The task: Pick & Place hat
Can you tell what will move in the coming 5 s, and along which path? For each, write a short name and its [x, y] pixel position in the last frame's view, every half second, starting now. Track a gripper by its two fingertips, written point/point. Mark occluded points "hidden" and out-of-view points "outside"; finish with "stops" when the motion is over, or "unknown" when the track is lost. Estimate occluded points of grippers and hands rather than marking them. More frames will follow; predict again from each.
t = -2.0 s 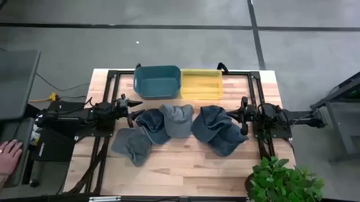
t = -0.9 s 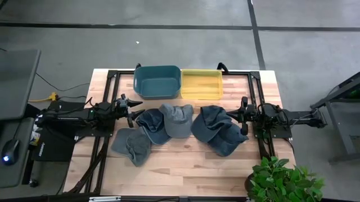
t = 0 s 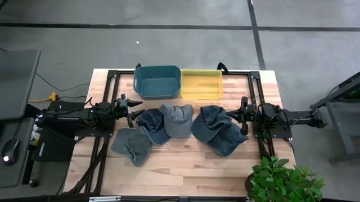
robot's left gripper: [143, 103]/[145, 110] [143, 103]/[145, 110] [144, 107]/[146, 114] [143, 103]/[144, 107] [146, 108]/[147, 110] [150, 110]/[152, 113] [156, 111]/[159, 116] [158, 107]/[161, 113] [159, 106]/[163, 112] [160, 107]/[164, 113] [161, 103]/[165, 108]

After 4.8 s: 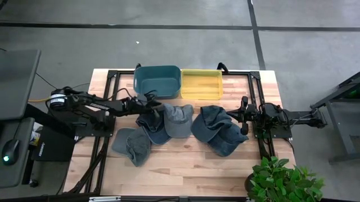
light gray cap: [177, 120] [178, 120] [181, 122] [180, 117] [179, 111] [180, 103] [189, 88] [196, 84] [199, 80] [199, 77] [199, 76]
robot's left gripper: [162, 104]/[165, 109] [163, 108]/[165, 113] [168, 111]/[169, 112] [170, 114]/[170, 114] [167, 111]/[167, 111] [176, 98]/[176, 99] [183, 83]/[183, 83] [189, 80]/[189, 80] [192, 75]/[192, 76] stops
robot's right gripper: [226, 113]/[226, 113] [226, 113]/[226, 113] [226, 113]/[226, 113] [226, 113]/[226, 113] [227, 111]/[227, 111] [227, 110]/[227, 110] [228, 107]/[228, 107] [221, 98]/[221, 98] [217, 93]/[215, 96] [214, 91]/[212, 97] [215, 84]/[212, 90]

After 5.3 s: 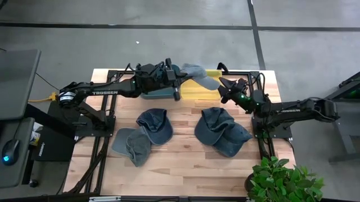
light gray cap: [200, 76] [199, 80] [199, 87] [200, 84] [199, 84] [198, 83] [201, 81] [199, 80] [198, 80] [198, 80] [201, 82]
robot's left gripper: [192, 76]/[192, 76] [193, 86]/[193, 86] [193, 95]/[193, 95] [192, 94]/[192, 95] [193, 90]/[193, 96] [179, 70]/[184, 82] [166, 76]/[171, 86] [167, 78]/[171, 88] [166, 81]/[170, 91] stops
robot's right gripper: [218, 78]/[215, 83] [216, 80]/[213, 84] [212, 85]/[211, 87] [212, 86]/[212, 86] [212, 86]/[212, 86] [212, 85]/[212, 85] [209, 83]/[209, 83] [206, 74]/[206, 74] [201, 75]/[201, 75] [202, 79]/[203, 79] [209, 83]/[209, 83]

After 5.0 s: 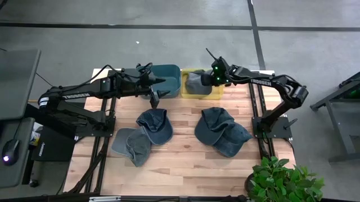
robot's left gripper: [166, 81]/[170, 91] [166, 81]/[170, 91] [165, 81]/[170, 91] [165, 82]/[169, 92] [165, 82]/[169, 92] [165, 84]/[169, 94] [158, 91]/[163, 100] [139, 104]/[145, 111] [137, 135]/[137, 145] [128, 150]/[126, 161] [136, 148]/[129, 159]
robot's right gripper: [209, 83]/[209, 83] [206, 82]/[206, 82] [206, 82]/[210, 82] [210, 73]/[216, 72] [206, 73]/[207, 73] [200, 79]/[200, 79] [204, 82]/[204, 82] [220, 88]/[220, 88] [217, 97]/[217, 97] [217, 101]/[217, 101] [217, 101]/[217, 101]

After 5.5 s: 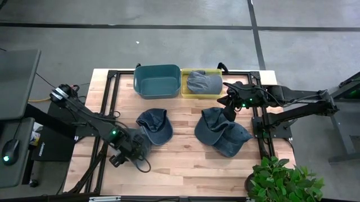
gray cap: [132, 146] [132, 146] [134, 143] [134, 144] [142, 144] [153, 131] [166, 110] [179, 88] [183, 72] [181, 60] [180, 54]
robot's left gripper: [137, 152]/[128, 160] [138, 153]/[129, 161] [133, 154]/[131, 156] [131, 156]/[131, 156] [135, 155]/[135, 155] [151, 144]/[151, 144] [180, 116]/[180, 116] [183, 96]/[183, 96] [178, 75]/[178, 75] [174, 64]/[174, 64] [176, 56]/[177, 57]
robot's right gripper: [217, 101]/[217, 101] [217, 101]/[217, 101] [217, 101]/[217, 101] [217, 101]/[217, 101] [216, 104]/[216, 104] [215, 106]/[215, 106] [214, 102]/[214, 102] [218, 97]/[218, 97] [219, 87]/[219, 87] [211, 79]/[212, 79] [199, 76]/[202, 75]

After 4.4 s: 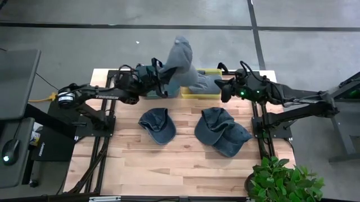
gray cap: [181, 62] [180, 56] [180, 49] [181, 43] [185, 44] [190, 44] [192, 45] [194, 46] [201, 46] [204, 55] [204, 62]
robot's left gripper: [175, 67]/[175, 67] [177, 59]/[177, 59] [170, 50]/[171, 50] [173, 48]/[173, 48] [177, 48]/[177, 48] [181, 49]/[181, 50] [183, 52]/[182, 57] [187, 54]/[186, 64] [182, 44]/[182, 52] [173, 35]/[172, 40] [171, 44]/[166, 47]
robot's right gripper: [214, 81]/[215, 81] [200, 75]/[203, 74] [201, 67]/[205, 67] [195, 59]/[197, 60] [198, 57]/[198, 57] [199, 55]/[199, 55] [198, 57]/[198, 57] [204, 52]/[204, 52] [210, 53]/[210, 53] [212, 62]/[212, 62] [209, 69]/[209, 69]

